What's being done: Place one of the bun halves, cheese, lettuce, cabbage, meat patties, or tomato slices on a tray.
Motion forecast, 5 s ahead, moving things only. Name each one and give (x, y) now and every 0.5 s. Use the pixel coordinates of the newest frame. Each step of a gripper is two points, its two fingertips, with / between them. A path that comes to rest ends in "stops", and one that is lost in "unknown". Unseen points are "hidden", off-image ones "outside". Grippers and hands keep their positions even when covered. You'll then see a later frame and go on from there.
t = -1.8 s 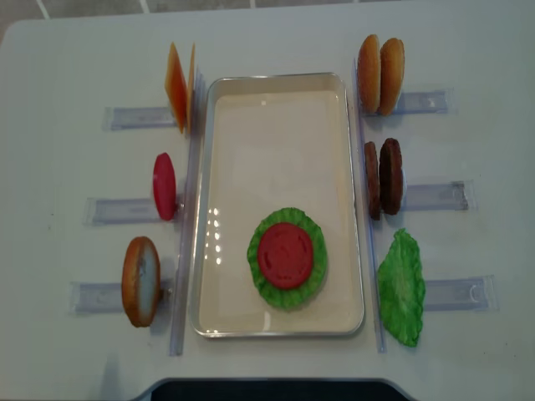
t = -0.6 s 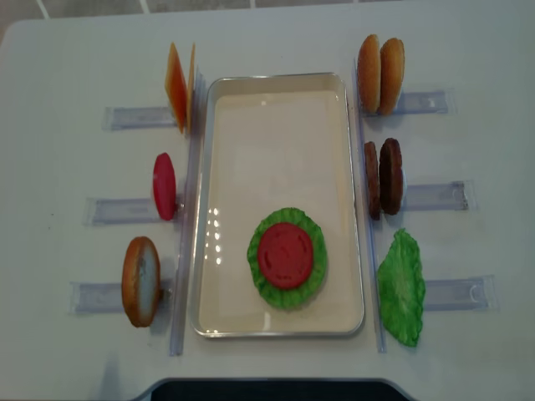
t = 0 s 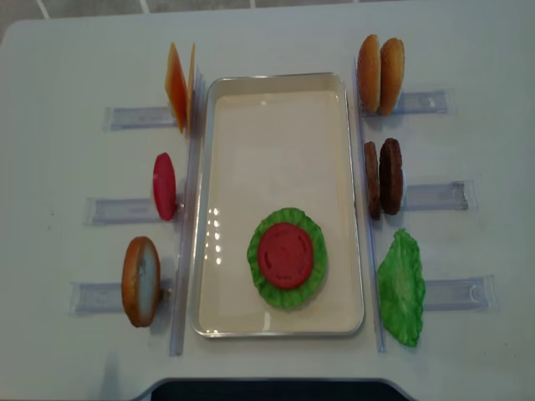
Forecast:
black robot gripper: outside outside outside outside (482, 159)/(533, 155) (430, 167)/(482, 162) (378, 174)/(429, 170) (348, 179)/(396, 175) (345, 180)/(391, 175) (342, 187)/(385, 181) (355, 186)/(379, 182)

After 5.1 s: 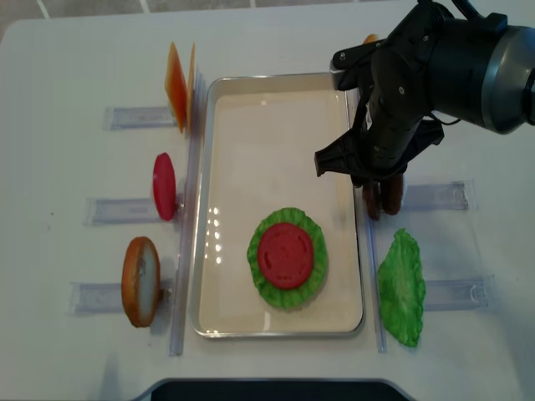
brown meat patty: (371, 180) (375, 179) (375, 162) (338, 173) (282, 214) (256, 237) (261, 235) (269, 238) (274, 248) (278, 248) (279, 249)
black robot gripper: (357, 185)/(378, 182) (365, 184)/(379, 181) (370, 162)/(383, 161) (334, 163)/(345, 165) (286, 211)/(289, 206) (263, 234)/(262, 227) (270, 231)/(268, 224) (277, 233)/(275, 225) (284, 242)/(281, 234) (286, 242)/(283, 235) (289, 244)/(284, 233)

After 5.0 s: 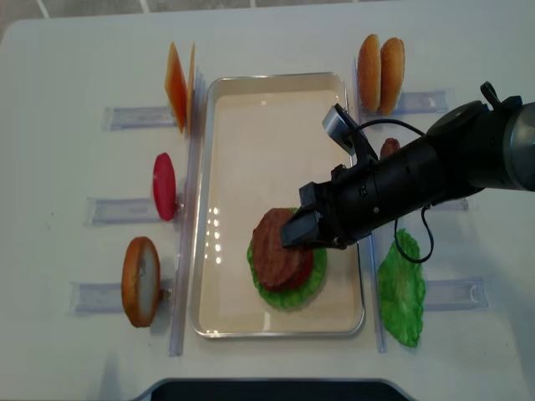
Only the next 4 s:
black robot gripper: (288, 246)/(283, 235) (295, 222)/(289, 210) (357, 188)/(352, 179) (468, 196)/(463, 190) (524, 211)/(522, 206) outside outside outside outside

